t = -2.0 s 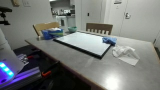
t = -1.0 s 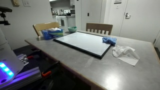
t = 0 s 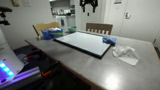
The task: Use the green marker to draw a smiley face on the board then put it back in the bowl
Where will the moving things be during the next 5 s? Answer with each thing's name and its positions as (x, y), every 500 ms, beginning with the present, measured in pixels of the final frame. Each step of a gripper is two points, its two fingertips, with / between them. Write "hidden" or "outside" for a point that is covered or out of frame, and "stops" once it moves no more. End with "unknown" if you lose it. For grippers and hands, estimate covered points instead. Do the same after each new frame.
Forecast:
gripper: (94, 13)/(85, 13) (89, 14)/(81, 14) (88, 14)/(81, 14) (85, 18)/(78, 18) (80, 21)/(75, 22) (77, 22)/(72, 23) (77, 22)/(72, 23) (78, 25)/(72, 26) (77, 27)/(72, 27) (76, 27)/(71, 28) (76, 27)/(72, 29)

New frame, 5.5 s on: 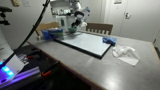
green marker: (73, 29) (73, 29) (73, 29) (73, 29) (73, 29) (73, 29) (73, 29) (73, 29) (73, 27) (73, 25) (73, 23)
gripper: (76, 26)/(72, 28) (75, 25)/(71, 26) (76, 27)/(71, 28) (76, 27)/(72, 28) (76, 27)/(72, 28) (76, 28)/(72, 28) (75, 28)/(73, 29) (74, 29)/(74, 30) (74, 29)/(73, 29) (73, 27)/(72, 27) (75, 23)/(74, 23)

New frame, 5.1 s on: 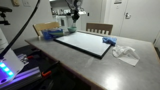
green marker: (74, 23) (77, 20) (79, 21) (80, 24) (83, 26) (83, 26) (82, 25) (82, 25) (83, 24) (80, 24) (79, 26)
gripper: (75, 22)/(74, 23) (78, 19)/(77, 19) (80, 19)/(79, 19) (81, 23)/(80, 23) (84, 24)/(83, 24) (84, 24)/(83, 24) (83, 24)/(82, 24) (82, 23)/(81, 23) (84, 22)/(82, 22) (82, 23)/(80, 23) (78, 24)/(77, 25)

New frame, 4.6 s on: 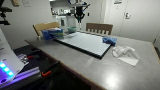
green marker: (80, 24) (78, 26) (80, 26) (82, 27) (83, 27) (84, 29) (84, 30) (83, 30) (82, 30) (82, 29) (83, 29)
gripper: (80, 23)/(79, 23) (78, 25)/(77, 25) (80, 26)/(79, 26) (82, 26)/(81, 26) (84, 26)/(82, 26) (84, 28)/(83, 28) (84, 29)/(83, 29) (84, 29)/(82, 29) (82, 29)/(81, 29) (82, 29)/(80, 29) (83, 26)/(82, 26)

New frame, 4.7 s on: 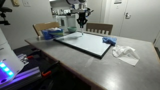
green marker: (82, 29) (84, 28) (86, 28) (86, 28) (86, 29) (86, 30) (85, 30) (84, 30) (83, 30) stops
gripper: (83, 28)/(81, 28) (84, 25)/(82, 26) (86, 27)/(85, 27) (87, 27)/(85, 27) (86, 29)/(85, 29) (86, 29)/(85, 29) (86, 29)/(84, 29) (84, 29)/(83, 29) (83, 29)/(82, 29) stops

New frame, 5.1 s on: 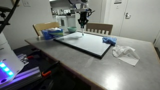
green marker: (82, 29) (81, 28) (79, 28) (78, 28) (78, 29) (79, 29) stops
gripper: (83, 28)/(82, 28) (82, 27)/(81, 27) (80, 27)/(79, 27) (79, 27)/(77, 27) (79, 28)/(78, 28) (80, 29)/(78, 29) stops

